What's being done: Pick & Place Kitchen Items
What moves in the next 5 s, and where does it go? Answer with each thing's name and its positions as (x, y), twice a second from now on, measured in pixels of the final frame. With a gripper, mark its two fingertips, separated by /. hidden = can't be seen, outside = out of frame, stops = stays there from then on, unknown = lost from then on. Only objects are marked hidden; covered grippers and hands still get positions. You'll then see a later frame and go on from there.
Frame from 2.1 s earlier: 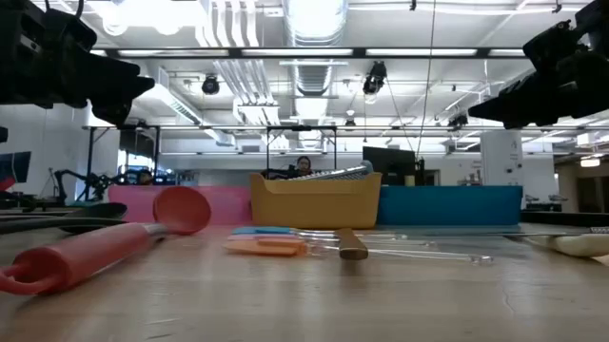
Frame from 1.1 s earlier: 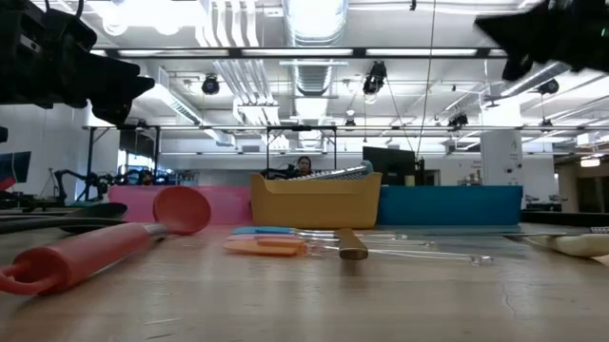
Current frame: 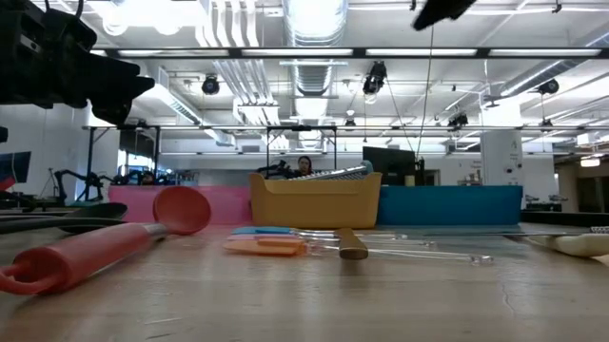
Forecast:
metal knife with dark handle: (557, 234) (557, 234) (557, 234) (557, 234) (557, 234) (556, 234) (552, 233) (549, 226) (525, 189) (485, 147) (458, 128)
robot's right gripper: (424, 28)/(424, 28) (558, 4)/(557, 5) (595, 44)/(577, 60) outside outside outside outside/(607, 248) outside (572, 186)/(570, 185) (485, 160)/(484, 159) (457, 124)/(457, 123)

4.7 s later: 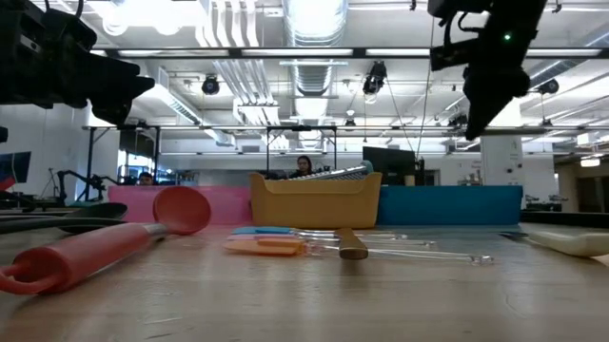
metal knife with dark handle: (469, 133) (450, 125) (446, 158) (447, 187) hidden hidden hidden hidden hidden hidden hidden
robot's right gripper: (469, 137)/(469, 136) (449, 131)/(450, 130) (454, 166)/(455, 165) (445, 198)/(446, 197) (455, 216)/(455, 216) (448, 227)/(449, 225) (446, 207)/(449, 204) (427, 159)/(430, 160) (402, 102)/(402, 102) (401, 104)/(402, 106) (390, 120)/(394, 122)

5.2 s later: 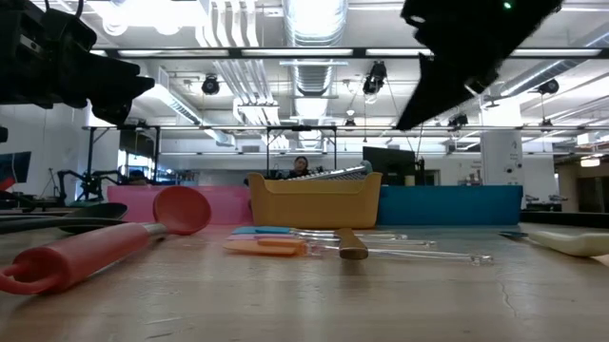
robot's left gripper: (154, 90)/(140, 79) (154, 90)/(140, 79) (154, 90)/(140, 79) (156, 85)/(143, 72) (148, 43)/(127, 25) (173, 60)/(144, 45) (169, 55)/(128, 45) (164, 100)/(118, 92) (153, 150)/(106, 152) (143, 207)/(101, 213) (137, 230)/(91, 238)
robot's right gripper: (402, 132)/(406, 130) (451, 113)/(451, 109) (461, 51)/(463, 58) (470, 27)/(469, 40) stops

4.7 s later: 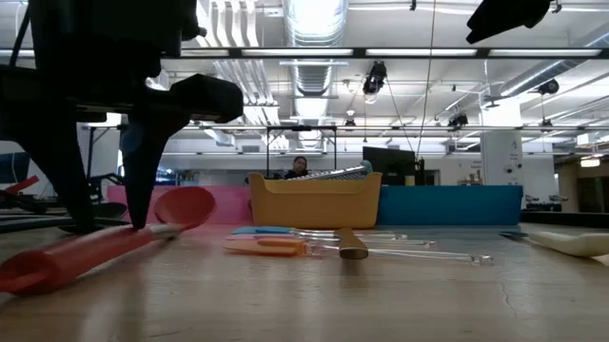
red serving spoon: (115, 241) (124, 241) (132, 241) (141, 229) (159, 169) (194, 96) (212, 51) (215, 48) (222, 44) (221, 46) (228, 49)
robot's left gripper: (134, 221)/(89, 227) (140, 232)/(93, 241) (132, 273)/(90, 284) (157, 247)/(128, 256) (186, 152)/(168, 157) (231, 50)/(220, 55) (237, 13)/(231, 17) outside outside outside outside
robot's right gripper: (469, 29)/(468, 42) (469, 29)/(468, 42) (469, 28)/(468, 43) (469, 26)/(468, 44) (469, 25)/(468, 45) (469, 25)/(468, 45) (468, 24)/(466, 42) outside (346, 15)/(353, 16) (296, 20)/(316, 24) (288, 13)/(315, 33)

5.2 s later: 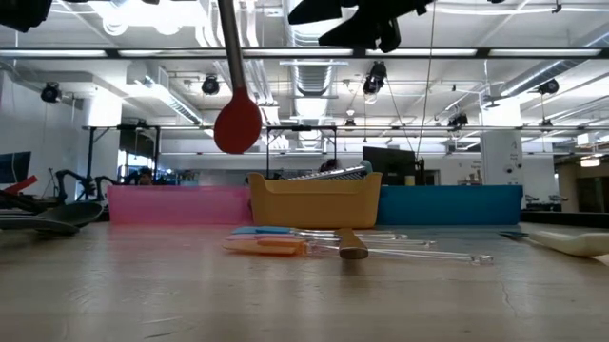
red serving spoon: (231, 49) (233, 50) (239, 52) (236, 55) (251, 54) (270, 65) (240, 64) (223, 104) (211, 101) (216, 79) (241, 79)
robot's right gripper: (290, 25)/(318, 45) (275, 26)/(298, 50) (221, 27)/(249, 46) (225, 37)/(227, 38) (242, 40)/(244, 41) (264, 72)/(266, 71) (229, 61)/(231, 61) (216, 111)/(218, 111) (206, 107)/(207, 106) (220, 88)/(221, 87) (247, 94)/(248, 93)

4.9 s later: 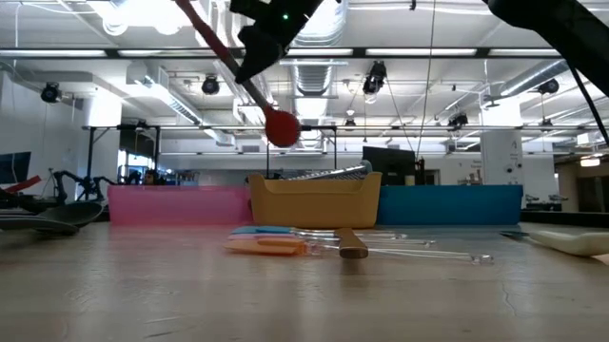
red serving spoon: (238, 70) (256, 113) (262, 110) (259, 114) (255, 118) (254, 121) (247, 122) (247, 122) (249, 116) (251, 103) (201, 94)
robot's left gripper: outside (211, 2)/(215, 20) (201, 46)/(199, 54) (212, 63)/(208, 69) (216, 82)/(212, 88) (210, 88)/(209, 90) (207, 94)/(201, 98) (207, 99)/(205, 102) (208, 85)/(206, 86) (207, 69)/(205, 70) (153, 59)/(151, 60)
robot's right gripper: (243, 83)/(244, 83) (266, 124)/(266, 123) (269, 116)/(269, 115) (267, 131)/(267, 130) (264, 130)/(263, 129) (261, 130)/(261, 129) (262, 132)/(262, 131) (259, 131)/(259, 130) (258, 127)/(258, 125) (261, 91)/(265, 87) (300, 60)/(305, 64)

